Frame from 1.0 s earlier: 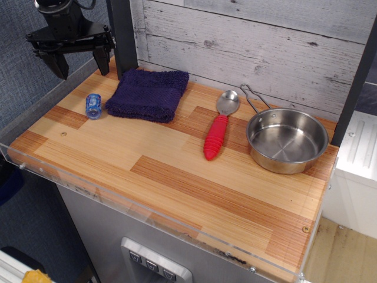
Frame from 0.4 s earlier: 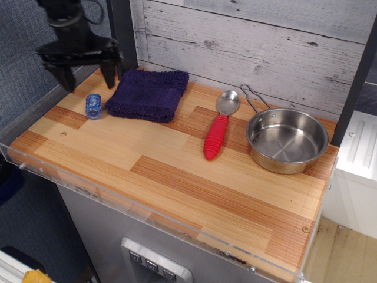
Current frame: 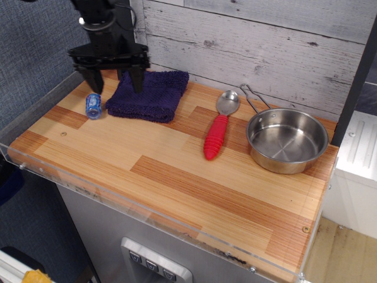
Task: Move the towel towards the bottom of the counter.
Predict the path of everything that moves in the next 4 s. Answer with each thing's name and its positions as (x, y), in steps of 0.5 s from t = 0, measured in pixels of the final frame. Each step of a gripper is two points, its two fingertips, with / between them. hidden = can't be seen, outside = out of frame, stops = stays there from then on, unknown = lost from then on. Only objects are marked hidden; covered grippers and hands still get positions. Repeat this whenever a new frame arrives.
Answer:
purple towel: (148, 95) (148, 95) (148, 95) (143, 102) (133, 119) (127, 137) (124, 154) (124, 158) (124, 162)
small blue bottle: (94, 106) (94, 106) (94, 106) (92, 106) (84, 107) hidden hidden hidden (103, 106)
black robot gripper: (98, 94)/(138, 92) (119, 96)/(157, 96) (125, 100)/(161, 101) (120, 107)/(156, 109) (108, 124)/(145, 127) (101, 142)/(139, 146) (97, 157)/(136, 165) (90, 148)/(132, 153) (83, 139)/(128, 141)

